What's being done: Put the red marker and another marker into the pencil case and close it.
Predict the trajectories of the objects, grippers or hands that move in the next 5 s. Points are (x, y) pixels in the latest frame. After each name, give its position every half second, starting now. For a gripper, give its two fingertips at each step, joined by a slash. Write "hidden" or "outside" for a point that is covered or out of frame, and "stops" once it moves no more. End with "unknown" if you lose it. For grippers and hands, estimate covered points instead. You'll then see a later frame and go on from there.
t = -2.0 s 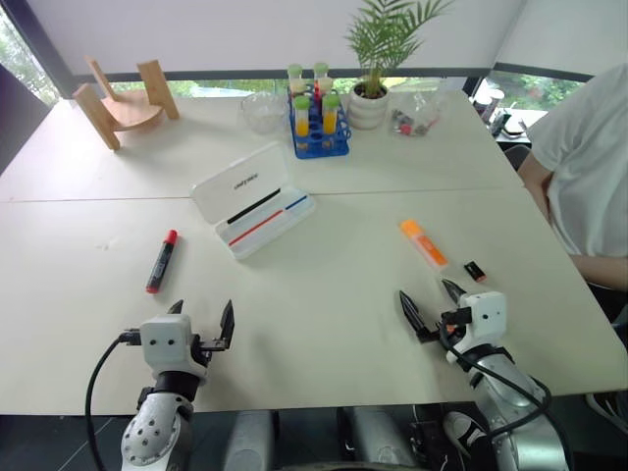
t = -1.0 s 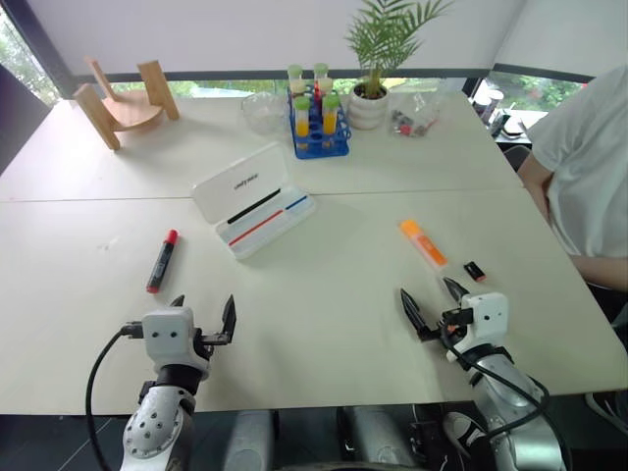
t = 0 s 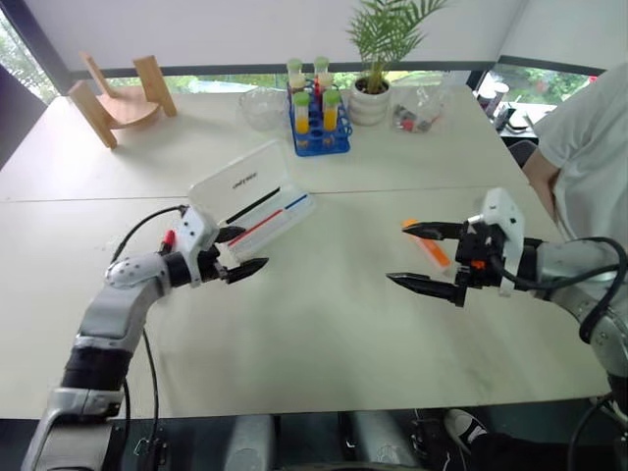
translucent white pencil case: (253, 201) (251, 196) (282, 229) (303, 251) stops
black marker with red cap: (162, 261) (162, 261) (162, 261) (162, 261) (162, 261) hidden hidden (185, 254) (214, 249) (250, 255) (285, 260)
left gripper: (246, 230)/(269, 259) (270, 231)/(290, 255) (282, 269)/(291, 283) (289, 291)/(292, 302) (282, 272)/(286, 304) (247, 226)/(264, 273) (225, 234)/(237, 263) (203, 242)/(211, 254) (222, 231)/(228, 243) (234, 224)/(239, 251) (246, 217)/(251, 258)
right gripper: (386, 275)/(401, 230) (387, 261)/(405, 216) (391, 249)/(411, 203) (395, 240)/(416, 194) (394, 240)/(414, 194) (389, 241)/(407, 194) (400, 253)/(411, 203) (411, 265)/(415, 211) (414, 266)/(421, 214) (410, 259)/(427, 216) (406, 251)/(433, 217)

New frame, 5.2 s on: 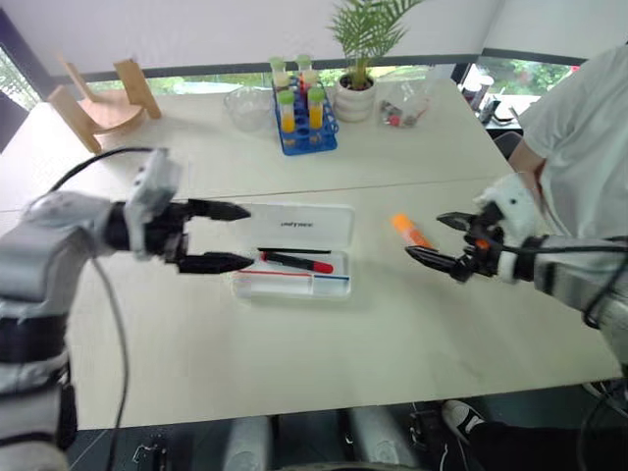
orange highlighter: (424, 244) (422, 243) (415, 246) (349, 267) (280, 282) stops
small black eraser: hidden hidden (474, 270) (474, 270) (474, 270) hidden hidden (474, 270) (461, 267) (404, 273) (346, 279)
left gripper: (251, 214)/(255, 261) (222, 230)/(232, 281) (198, 229)/(214, 282) (188, 228)/(202, 282) (190, 232)/(202, 288) (193, 234)/(206, 289) (207, 233)/(219, 288) (227, 230)/(236, 287) stops
right gripper: (404, 248)/(436, 218) (401, 244)/(422, 227) (396, 245)/(407, 233) (333, 272)/(339, 255) (265, 292)/(268, 271) (269, 275)/(278, 242) (350, 264)/(371, 227) (453, 269)/(479, 250) (447, 266)/(454, 259) (393, 276)/(397, 262) (339, 286)/(341, 265)

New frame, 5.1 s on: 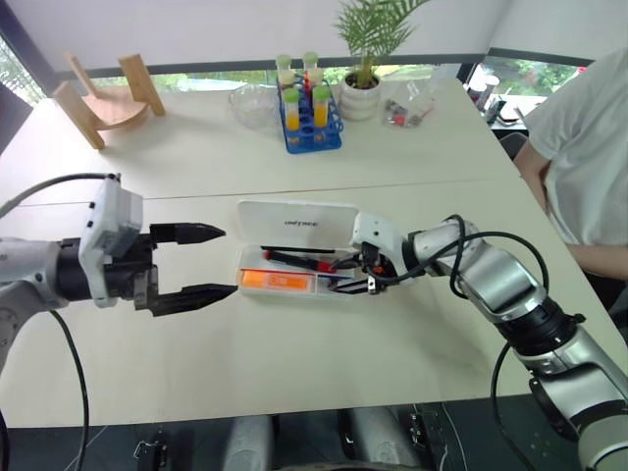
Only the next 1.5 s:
left gripper: (227, 233)/(238, 287) (210, 223)/(226, 268) (214, 191)/(221, 209) (247, 199)/(248, 203)
right gripper: (328, 287)/(330, 266) (353, 271)/(359, 223) (376, 251)/(390, 204) (388, 255)/(405, 208)

